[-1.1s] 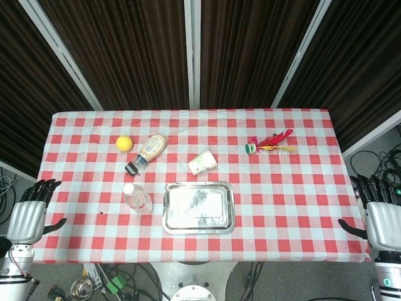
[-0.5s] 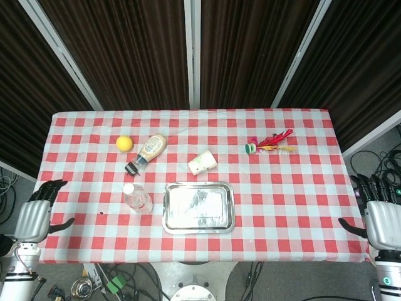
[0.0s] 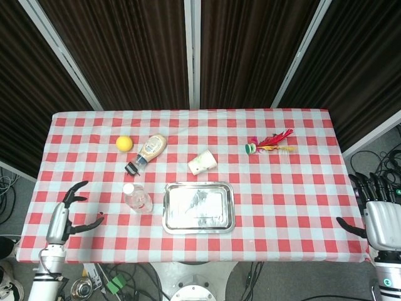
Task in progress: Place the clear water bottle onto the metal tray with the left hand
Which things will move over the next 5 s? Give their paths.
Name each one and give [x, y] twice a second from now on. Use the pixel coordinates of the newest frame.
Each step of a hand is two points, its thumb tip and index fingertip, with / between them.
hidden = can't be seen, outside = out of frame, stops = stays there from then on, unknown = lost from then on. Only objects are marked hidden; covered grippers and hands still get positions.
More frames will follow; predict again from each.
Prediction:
clear water bottle: [138, 199] [138, 199] [138, 199] [140, 198] [138, 197] [138, 185] [139, 162] [138, 162] [135, 169] [141, 167] [144, 166]
left hand: [103, 218]/[88, 182] [124, 215]/[109, 181] [141, 212]/[127, 177] [152, 209]/[143, 179] [151, 201]/[147, 186] [153, 188]/[148, 177] [156, 167]/[151, 152] [156, 167]/[151, 153] [150, 172]/[147, 161] [157, 171]/[152, 159] [160, 171]/[155, 159]

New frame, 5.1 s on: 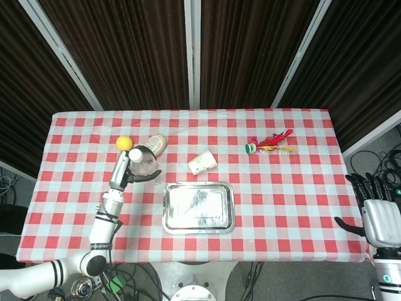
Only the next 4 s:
clear water bottle: [145, 166] [151, 178] [169, 192] [175, 196] [176, 198] [177, 198] stops
left hand: [161, 171]/[156, 159] [167, 182]/[163, 171] [184, 196]/[179, 183] [189, 200]/[185, 186] [189, 202]/[186, 184] [186, 196]/[182, 170] [163, 171]/[156, 142] [112, 164]/[105, 137] [71, 182]/[71, 159]

